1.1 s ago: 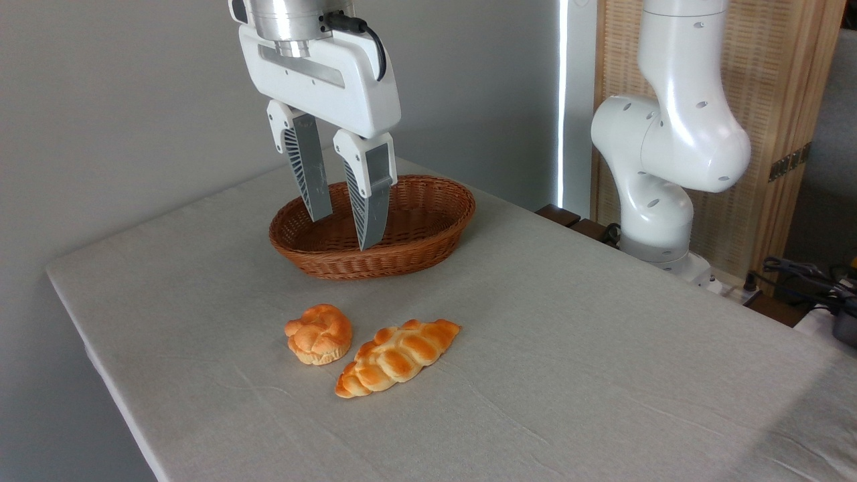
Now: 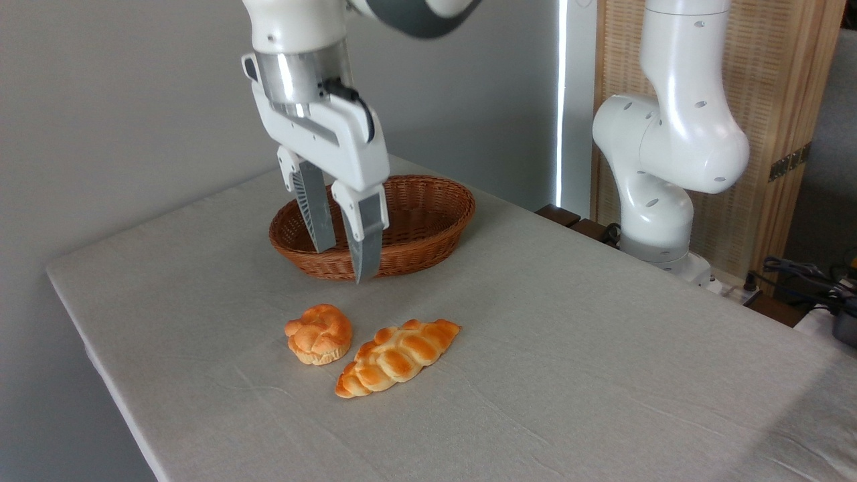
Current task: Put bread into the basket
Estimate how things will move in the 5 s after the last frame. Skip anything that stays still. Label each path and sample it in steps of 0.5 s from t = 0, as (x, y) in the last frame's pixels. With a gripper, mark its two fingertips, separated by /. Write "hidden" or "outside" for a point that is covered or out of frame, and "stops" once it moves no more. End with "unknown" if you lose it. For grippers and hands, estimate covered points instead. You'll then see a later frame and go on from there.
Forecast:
round muffin-shaped bread: (319, 335) (319, 335) (319, 336) (319, 336) (318, 336) (317, 336) (314, 264) (314, 209) (325, 223) (320, 225) (323, 230)
robot gripper: (327, 249)/(366, 281) (321, 276)/(354, 306) (316, 304)/(342, 331) (312, 325)/(332, 351) (313, 326)/(331, 349) (317, 328)/(325, 339) (314, 255)/(319, 264) (313, 201)/(317, 209) (322, 216)/(328, 227) (313, 212)/(322, 227) (294, 201)/(314, 224)

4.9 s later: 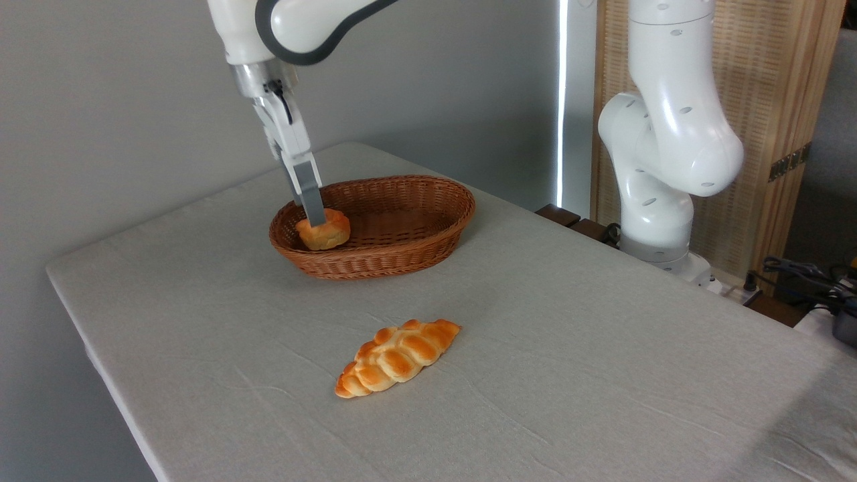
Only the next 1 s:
robot gripper: (301, 204)/(317, 225) (265, 190)/(301, 221) (304, 182)/(351, 213)

